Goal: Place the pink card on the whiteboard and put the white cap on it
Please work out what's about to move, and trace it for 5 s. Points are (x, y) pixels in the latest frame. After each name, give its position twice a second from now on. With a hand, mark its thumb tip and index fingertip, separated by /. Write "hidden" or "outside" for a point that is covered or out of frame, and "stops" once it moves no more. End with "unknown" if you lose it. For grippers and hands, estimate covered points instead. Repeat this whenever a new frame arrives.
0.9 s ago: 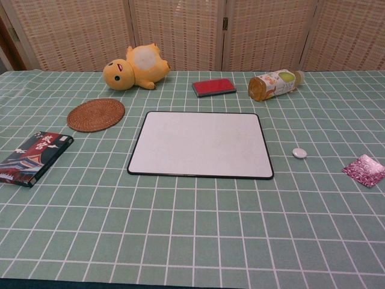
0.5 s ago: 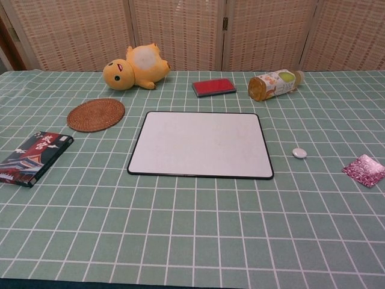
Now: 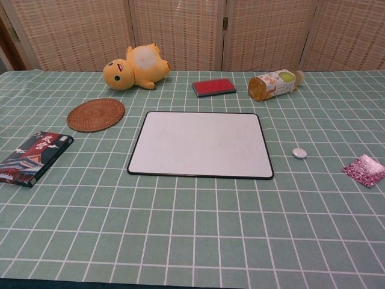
pink patterned card: (366, 170) (366, 170) (366, 170) (366, 170) (366, 170) (368, 172) (369, 172) (360, 162) (304, 144) (238, 142) (217, 145)
robot hand: outside (384, 144)/(369, 123) (383, 168)/(350, 147) (383, 175)/(348, 156) (383, 176)/(351, 160) (383, 177)/(355, 162) (384, 177)/(358, 162) (376, 168)/(351, 151) (320, 149)/(298, 135) (253, 146)/(232, 131) (238, 145)/(213, 127)

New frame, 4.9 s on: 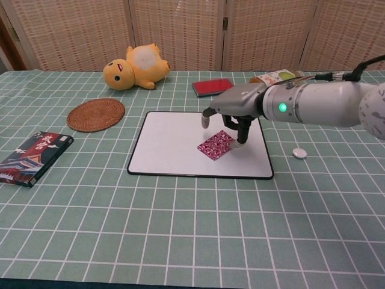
white round cap: (300, 153) (300, 153) (300, 153) (300, 153) (300, 153) (301, 154) (294, 144) (252, 136) (228, 136) (222, 140) (221, 142)
robot hand: (230, 145)/(205, 126) (270, 147)/(245, 130) (299, 151)/(275, 136) (307, 158)/(285, 145) (306, 160)/(289, 148) (304, 161)/(292, 150) (299, 150)/(286, 141) (255, 142)/(244, 132) (231, 141)/(221, 132) (231, 136)/(212, 122) (287, 110)/(268, 93)

